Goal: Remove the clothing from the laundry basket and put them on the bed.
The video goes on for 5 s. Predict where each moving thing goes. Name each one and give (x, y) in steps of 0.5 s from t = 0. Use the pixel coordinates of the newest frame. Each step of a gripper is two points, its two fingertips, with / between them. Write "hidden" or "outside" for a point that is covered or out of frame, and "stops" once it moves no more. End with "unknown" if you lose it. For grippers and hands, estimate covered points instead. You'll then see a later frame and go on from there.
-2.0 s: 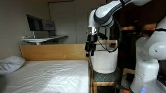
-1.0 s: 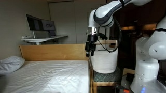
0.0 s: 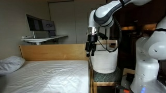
gripper: (93, 56)/(88, 57) (93, 49)/(89, 49) (94, 39)/(89, 38) (92, 39)/(86, 38) (94, 41)/(88, 41) (98, 44)/(92, 44) (101, 48)/(95, 49) (102, 52)/(96, 53) (102, 50)/(96, 52) (102, 51)/(98, 53) (100, 53)/(99, 53)

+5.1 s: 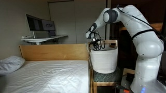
gray garment: (102, 52) (101, 51) (97, 48) (90, 41) (84, 35) (78, 35) (68, 39) (65, 55) (63, 70) (61, 81) (61, 81)
white garment: hidden (96, 52) (92, 47) (85, 39) (79, 32) (72, 31) (61, 35) (57, 51) (53, 68) (50, 79) (50, 79)
gripper: (100, 53)/(99, 53) (98, 52)/(97, 53) (94, 45)/(93, 45) (88, 33)/(87, 33) (84, 26)/(82, 25) (78, 28)/(77, 28) (62, 23)/(61, 22) (49, 11)/(47, 10) (49, 10)/(45, 6) (57, 17)/(49, 12) (76, 26)/(70, 24)

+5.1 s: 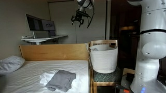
gripper: (79, 27)/(73, 26) (92, 36)/(86, 35) (95, 46)/(89, 46) (95, 49)/(90, 48) (98, 49)/(92, 49) (98, 51)/(92, 51) (97, 53)/(92, 53) (96, 54)/(94, 54) (93, 49)/(92, 49) (91, 37)/(91, 37) (94, 41)/(92, 41)

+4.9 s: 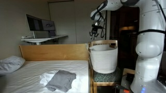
off-white garment: hidden hidden hidden hidden hidden hidden hidden hidden hidden (86, 37) (72, 36)
gripper: (93, 40)/(91, 40) (98, 46)/(93, 45) (99, 48)/(93, 48) (98, 51)/(93, 51) (99, 54)/(94, 54) (97, 55)/(94, 55) (96, 55)/(95, 55) (94, 53)/(93, 53) (91, 44)/(90, 43) (86, 34)/(85, 33) (72, 32)/(71, 30)

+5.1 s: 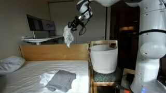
off-white garment: (68, 36) (56, 40) (56, 54) (56, 68) (56, 83) stops
gripper: (68, 32)/(67, 31) (57, 33)/(54, 31) (58, 33)/(52, 29) (71, 36)/(65, 33) (85, 38)/(79, 35) (91, 44)/(85, 42) (95, 48)/(90, 47) (100, 49)/(94, 49) (100, 52)/(94, 52) (102, 56)/(97, 57) (101, 58)/(96, 59)

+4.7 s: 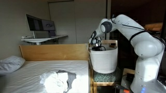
black garment: hidden hidden hidden hidden (97, 53) (96, 50) (92, 43) (85, 32) (73, 22) (63, 25) (49, 31)
gripper: (102, 57)/(97, 58) (100, 58)/(95, 59) (101, 57)/(100, 57) (100, 57)/(99, 57) (95, 53)/(95, 53) (91, 43)/(90, 43) (87, 31)/(87, 31) (83, 16)/(82, 15) outside outside (51, 5)/(50, 3)

